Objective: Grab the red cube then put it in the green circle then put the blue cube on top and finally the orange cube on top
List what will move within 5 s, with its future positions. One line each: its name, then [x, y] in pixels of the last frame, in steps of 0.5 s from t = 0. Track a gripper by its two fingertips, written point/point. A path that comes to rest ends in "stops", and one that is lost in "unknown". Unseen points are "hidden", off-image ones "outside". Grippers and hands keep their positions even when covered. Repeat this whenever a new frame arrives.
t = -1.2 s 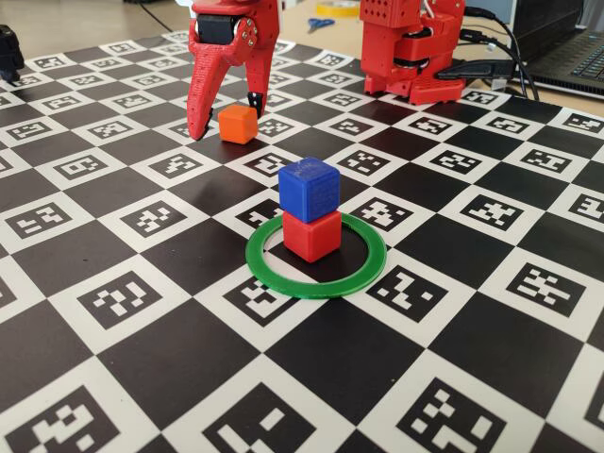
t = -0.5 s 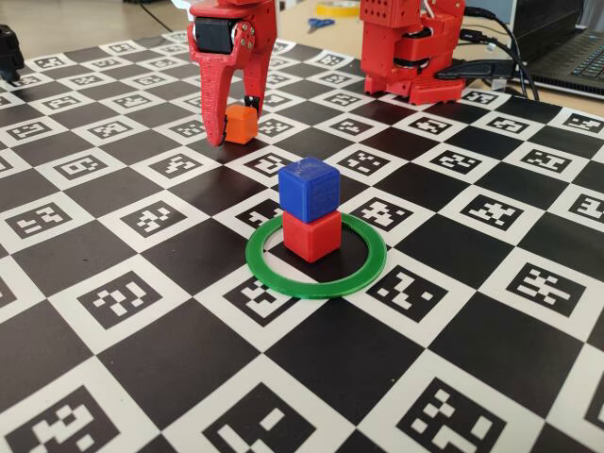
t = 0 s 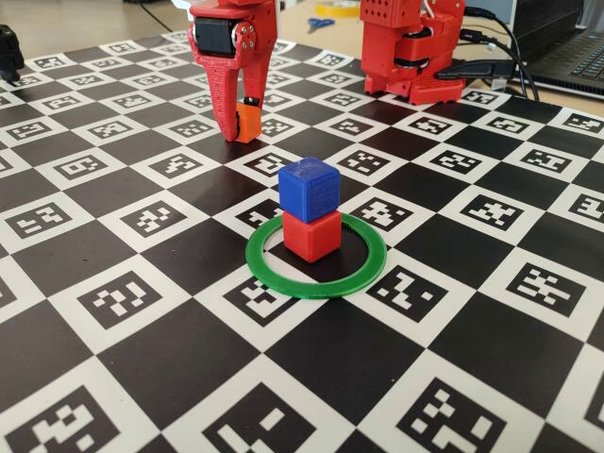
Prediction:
orange cube: [243, 123] [258, 117] [279, 88] [300, 53] [322, 18] [325, 43] [323, 82] [322, 117] [322, 132] [317, 132] [316, 140]
red robot gripper: [232, 141]/[253, 122] [248, 136]/[268, 116] [266, 107]/[291, 88] [284, 72]/[317, 54] [302, 36]/[343, 20] [300, 61]/[347, 45] [293, 101]/[344, 86] [292, 137]/[345, 121] [292, 152]/[345, 134] [287, 151]/[340, 133] [286, 162]/[339, 142]

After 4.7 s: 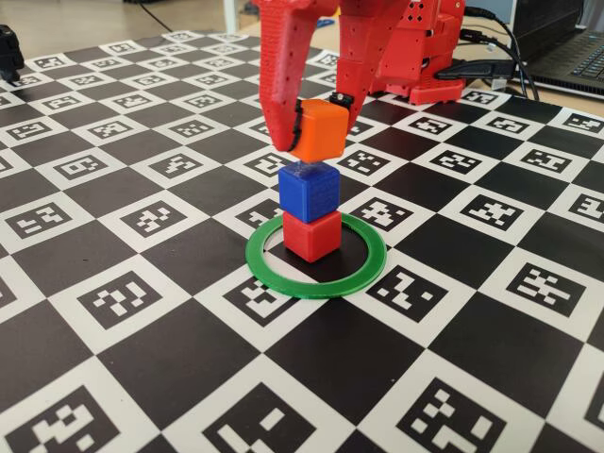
orange cube: [315, 131] [315, 144] [310, 146] stops
red robot gripper: [285, 151]/[338, 133] [284, 165]/[339, 145] [269, 164]/[339, 144] [270, 150]/[345, 130] [301, 82]/[360, 65] [333, 13]/[376, 0] outside [308, 22]/[304, 19] [327, 76]/[321, 75] [338, 102]/[330, 102] [339, 108]/[332, 108]

